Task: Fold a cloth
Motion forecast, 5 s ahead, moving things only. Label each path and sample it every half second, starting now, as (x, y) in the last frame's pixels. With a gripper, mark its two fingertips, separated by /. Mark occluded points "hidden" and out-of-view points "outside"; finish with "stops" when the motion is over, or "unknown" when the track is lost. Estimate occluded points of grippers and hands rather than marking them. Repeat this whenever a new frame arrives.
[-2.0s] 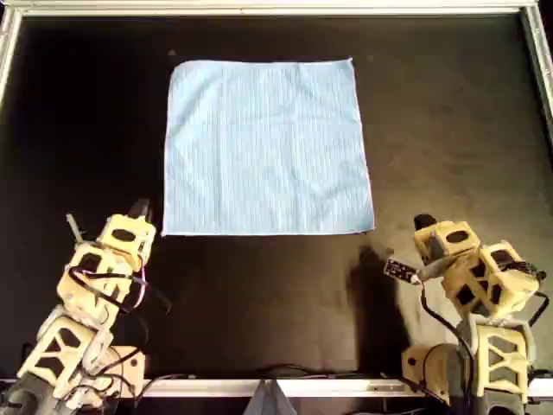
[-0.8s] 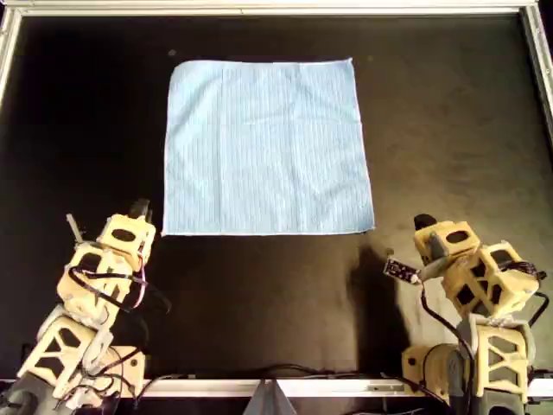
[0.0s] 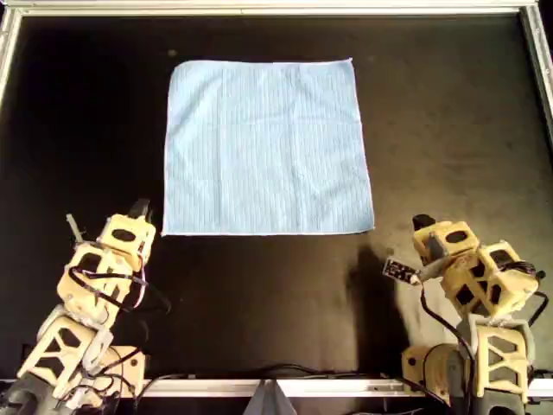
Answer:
left gripper: (143, 201)/(148, 203) (143, 200)/(149, 203) (148, 213)/(150, 222) (153, 226)/(151, 241) (156, 236)/(152, 255) (161, 237)/(155, 258) (175, 220)/(167, 243) (179, 216)/(171, 239) (181, 214)/(174, 236) (181, 218)/(175, 233) (176, 232)/(173, 237)
right gripper: (420, 216)/(416, 220) (420, 216)/(416, 220) (420, 213)/(415, 221) (421, 209)/(415, 221) (410, 215)/(405, 231) (385, 228)/(384, 248) (373, 217)/(374, 239) (358, 212)/(363, 233) (358, 212)/(363, 233) (359, 217)/(363, 232) (363, 231)/(364, 237)

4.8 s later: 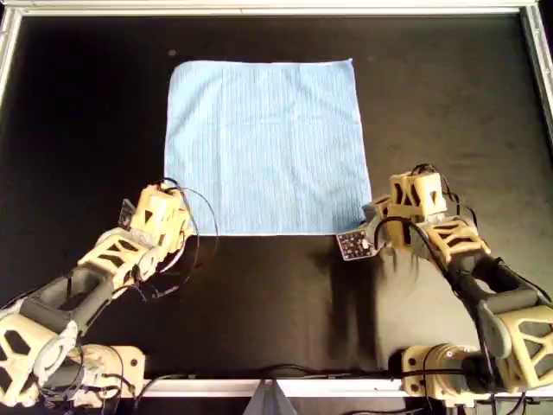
light blue cloth: (266, 150) (264, 164) (260, 157) (256, 149) (254, 136) (252, 126) (252, 125) (249, 124) stops
left gripper: (179, 226)/(175, 231) (173, 240)/(169, 246) (173, 207)/(170, 212) (171, 172)/(169, 177) (165, 134)/(162, 139) (160, 104)/(158, 110) (160, 102)/(158, 111) (151, 94)/(150, 105) (152, 95)/(149, 110) (139, 93)/(138, 111) (100, 116)/(101, 130)
right gripper: (362, 224)/(363, 230) (364, 240)/(365, 246) (361, 202)/(362, 208) (358, 164)/(358, 170) (348, 123)/(349, 129) (342, 90)/(343, 96) (347, 85)/(347, 96) (362, 68)/(359, 86) (366, 51)/(367, 73) (370, 64)/(373, 86) (417, 115)/(415, 135)

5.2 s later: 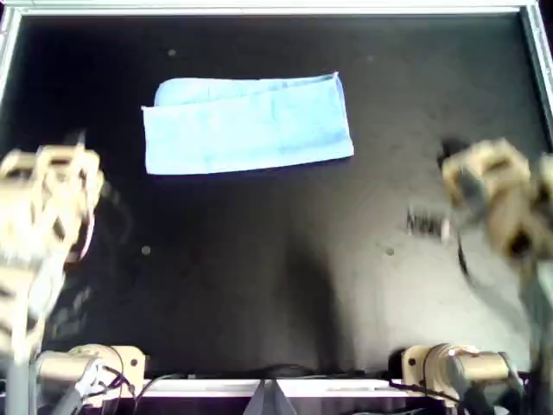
left gripper: (79, 133)/(81, 144) (98, 160)/(98, 174) (117, 186)/(115, 205) (133, 204)/(129, 226) (140, 184)/(137, 208) (150, 168)/(147, 190) (157, 159)/(154, 180) (160, 155)/(156, 176) (162, 153)/(158, 173) (161, 156)/(158, 172) (161, 166)/(158, 171)
right gripper: (446, 141)/(441, 161) (432, 163)/(427, 181) (417, 185)/(414, 202) (398, 198)/(396, 214) (360, 178)/(362, 197) (340, 158)/(344, 178) (336, 147)/(340, 167) (334, 143)/(339, 163) (333, 140)/(337, 160) (332, 142)/(337, 159) (335, 151)/(337, 158)

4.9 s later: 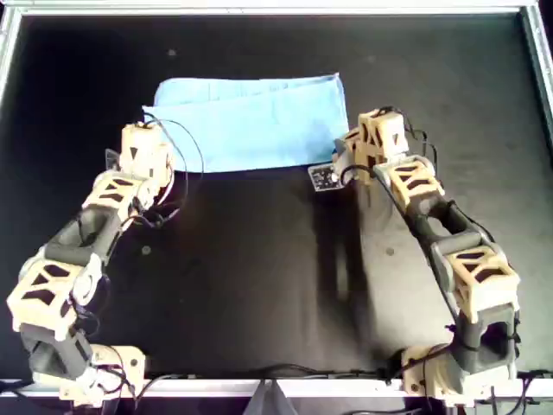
light blue cloth: (248, 125) (248, 127) (263, 158) (265, 179) (266, 181) stops
left gripper: (161, 165)/(158, 170) (160, 168)/(157, 173) (177, 201)/(175, 207) (171, 220)/(168, 227) (167, 216)/(163, 228) (164, 213)/(158, 230) (160, 210)/(154, 232) (155, 209)/(153, 229) (149, 209)/(152, 226) stops
right gripper: (335, 151)/(337, 157) (336, 152)/(338, 158) (351, 185)/(353, 191) (357, 205)/(359, 214) (362, 211)/(365, 224) (367, 217)/(370, 234) (372, 223)/(375, 244) (372, 230)/(375, 250) stops

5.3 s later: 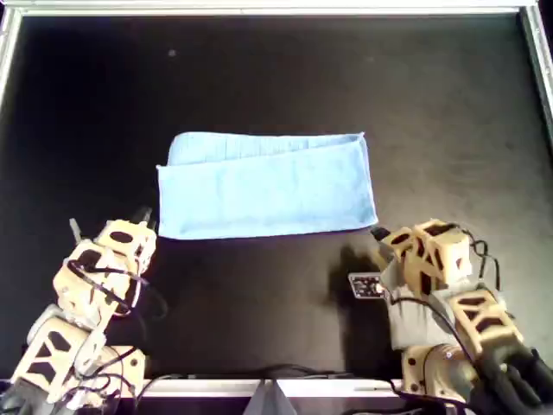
light blue cloth: (267, 185) (267, 185) (267, 185) (266, 185) (251, 179) (222, 176) (212, 184) stops
left gripper: (146, 208)/(151, 224) (146, 208)/(151, 224) (147, 210)/(152, 225) (149, 212)/(153, 227) (149, 212)/(153, 227) (149, 212)/(153, 227) (149, 212)/(153, 227) (149, 212)/(153, 227) (149, 212)/(153, 227) (146, 211)/(150, 226) (130, 209)/(134, 223)
right gripper: (372, 231)/(374, 253) (361, 212)/(364, 232) (359, 213)/(361, 226) (350, 207)/(351, 214) (301, 164)/(301, 171) (217, 153)/(216, 160) (172, 182)/(175, 193) (171, 183)/(178, 201) (188, 173)/(194, 192) (225, 158)/(226, 177) outside

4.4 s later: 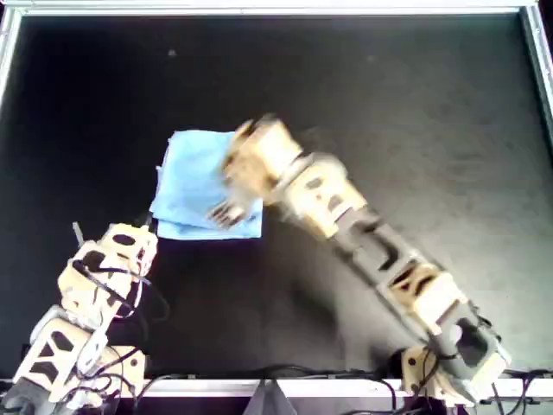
left gripper: (149, 212)/(153, 227) (133, 209)/(137, 223) (118, 207)/(121, 220) (103, 204)/(105, 217) (102, 204)/(104, 217) (102, 206)/(104, 219) (100, 220)/(101, 233) (93, 243)/(95, 260) (92, 254)/(93, 270) stops
right gripper: (225, 158)/(226, 177) outside outside outside (456, 186)/(453, 201) (471, 207)/(466, 221) (463, 212)/(461, 227) (443, 236)/(444, 253) (439, 245)/(441, 261) stops

